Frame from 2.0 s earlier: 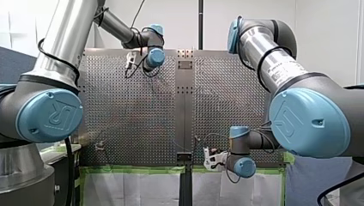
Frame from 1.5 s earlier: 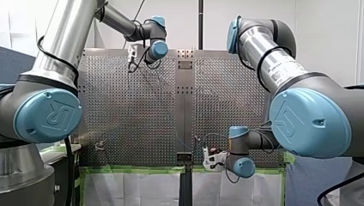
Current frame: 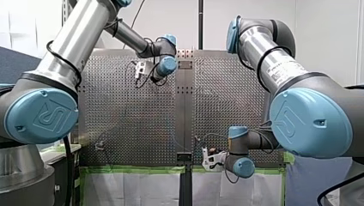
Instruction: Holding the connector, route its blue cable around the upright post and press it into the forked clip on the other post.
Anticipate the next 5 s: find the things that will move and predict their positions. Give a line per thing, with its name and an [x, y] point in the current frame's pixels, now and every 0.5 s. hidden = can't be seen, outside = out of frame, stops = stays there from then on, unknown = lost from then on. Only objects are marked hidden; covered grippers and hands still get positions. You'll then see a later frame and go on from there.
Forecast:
blue cable with connector: [167, 117] [167, 122] [167, 125] [167, 128] [167, 131] [167, 135] [167, 137] stops
robot's left gripper: [154, 78] [152, 90] [153, 99] [152, 105] [153, 118] [157, 132] [161, 140] [164, 147] [170, 154] [173, 154] [177, 153]

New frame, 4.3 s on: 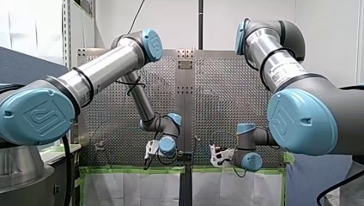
robot's left gripper: [172, 153] [176, 153] [177, 153] [183, 153] [183, 152] [183, 155] [183, 155] [184, 153] [186, 153] [187, 151] [188, 148]
robot's right gripper: [219, 152] [218, 152] [218, 151] [217, 150] [215, 151] [215, 151] [216, 151] [218, 150] [220, 148] [221, 148] [225, 146]

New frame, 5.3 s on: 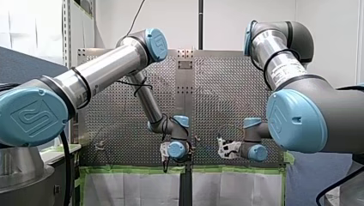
robot's right gripper: [224, 145] [225, 143] [227, 142] [227, 142] [228, 140] [228, 138] [229, 136] stops

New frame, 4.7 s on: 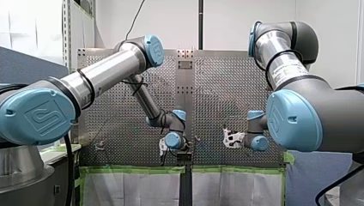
robot's left gripper: [186, 145] [186, 141] [183, 146] [182, 144] [183, 145] [189, 143] [194, 141] [190, 140] [189, 141] [188, 143] [186, 145]
robot's right gripper: [230, 135] [230, 136] [231, 141] [229, 146] [224, 149] [225, 149] [226, 146] [227, 145] [227, 145] [228, 147] [222, 150]

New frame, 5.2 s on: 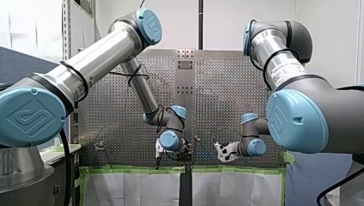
robot's right gripper: [222, 149] [221, 149] [221, 149] [221, 149] [220, 148] [220, 148] [220, 148] [220, 147] [220, 146] [222, 143] [224, 141]

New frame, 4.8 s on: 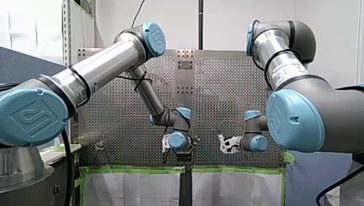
robot's right gripper: [224, 142] [225, 140] [225, 139] [226, 138] [227, 138] [229, 136] stops

